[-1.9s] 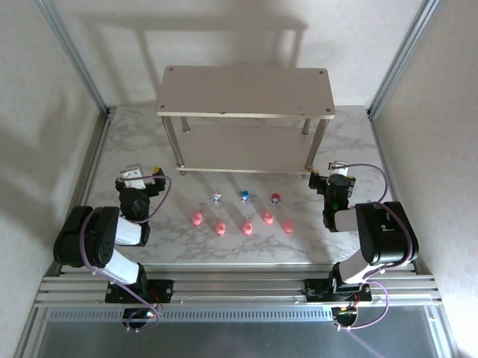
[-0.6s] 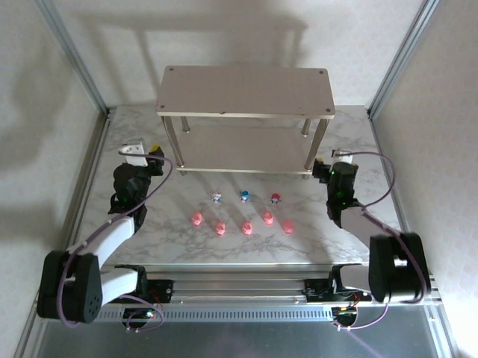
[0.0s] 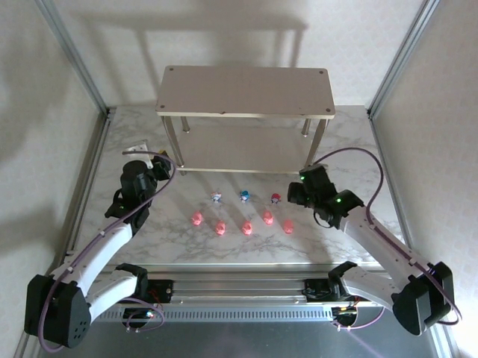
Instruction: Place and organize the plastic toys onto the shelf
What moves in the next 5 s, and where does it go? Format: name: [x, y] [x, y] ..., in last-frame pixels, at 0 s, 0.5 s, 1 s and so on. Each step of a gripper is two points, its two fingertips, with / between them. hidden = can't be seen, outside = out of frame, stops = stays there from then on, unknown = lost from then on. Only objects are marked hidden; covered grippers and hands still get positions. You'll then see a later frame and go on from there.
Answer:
robot's right gripper: [295, 190]/[318, 194] [277, 196]/[297, 198] [271, 198]/[289, 199] [267, 197]/[284, 199] [268, 196]/[282, 198] [269, 195]/[280, 196] [270, 195]/[277, 196] [276, 189]/[283, 190] [277, 169]/[284, 170] [278, 163]/[285, 164] [277, 159]/[284, 160]

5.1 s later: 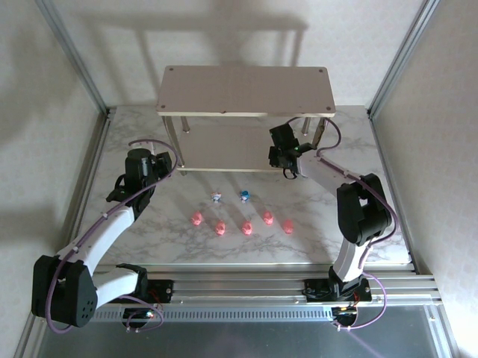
robot's right gripper: [277, 158]/[283, 159] [276, 156]/[283, 157] [276, 156]/[284, 157] [275, 156]/[286, 158] [273, 156]/[287, 158] [278, 164]/[293, 166] [281, 168]/[295, 170] [285, 167]/[298, 169] [286, 166]/[300, 168] stops

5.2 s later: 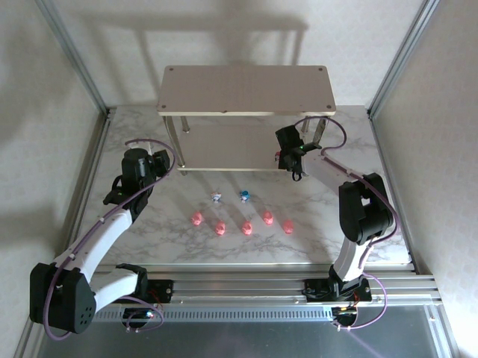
robot's left gripper: [150, 154]/[161, 152] [150, 154]/[161, 152] [150, 154]/[161, 152] [149, 155]/[160, 152] [149, 165]/[160, 162] stops
robot's right gripper: [288, 162]/[302, 164] [288, 160]/[303, 162] [287, 159]/[303, 161] [296, 159]/[314, 161] [250, 189]/[268, 189] [236, 200]/[253, 200] [235, 198]/[252, 200] [233, 200]/[249, 202] [235, 197]/[251, 200] stops

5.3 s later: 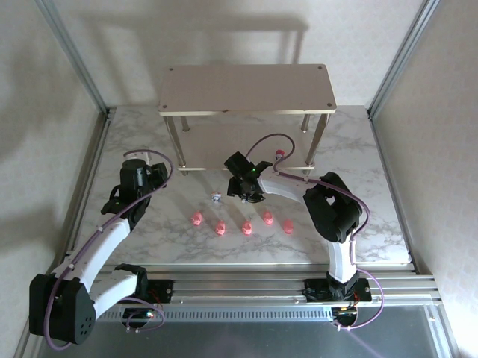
robot's left gripper: [148, 167]/[159, 165] [160, 169]/[172, 167] [191, 190]/[204, 189] [205, 192]/[219, 191] [210, 191]/[222, 190] [210, 194]/[222, 194] [211, 192]/[220, 192] [211, 191]/[221, 192] [210, 191]/[222, 192] [211, 193]/[222, 193] [212, 196]/[221, 197]
robot's right gripper: [234, 192]/[250, 195] [234, 183]/[254, 186] [245, 176]/[267, 177] [258, 176]/[281, 176] [268, 175]/[290, 177] [270, 174]/[292, 177] [273, 173]/[294, 176] stops

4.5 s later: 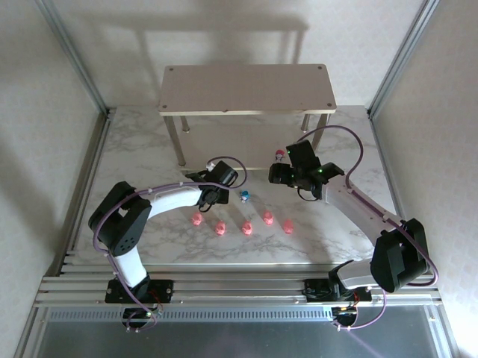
robot's left gripper: [211, 192]/[222, 193] [212, 196]/[221, 197] [212, 194]/[220, 194] [207, 164]/[214, 164] [206, 155]/[213, 154] [206, 159]/[213, 158] [205, 160]/[212, 160] [206, 158]/[214, 158] [206, 158]/[214, 157] [203, 158]/[215, 157] [202, 158]/[214, 157]

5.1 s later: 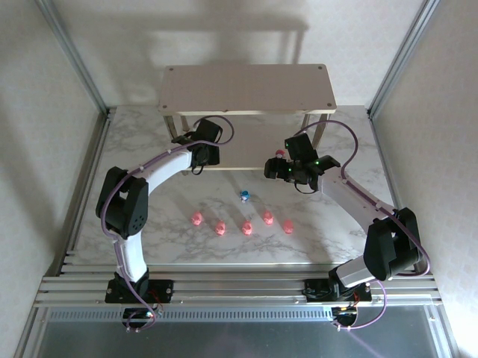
robot's left gripper: [201, 157]/[213, 157] [197, 149]/[210, 148] [194, 168]/[207, 169] [169, 160]/[184, 158] [158, 157]/[175, 156] [153, 158]/[170, 157] [150, 158]/[167, 157] stops
robot's right gripper: [270, 170]/[290, 174] [270, 171]/[290, 174] [256, 194]/[275, 196] [241, 208]/[260, 211] [238, 200]/[253, 204] [235, 199]/[250, 203] [231, 198]/[246, 202] [231, 195]/[246, 200] [231, 195]/[247, 199] [237, 200]/[254, 202] [237, 195]/[254, 196]

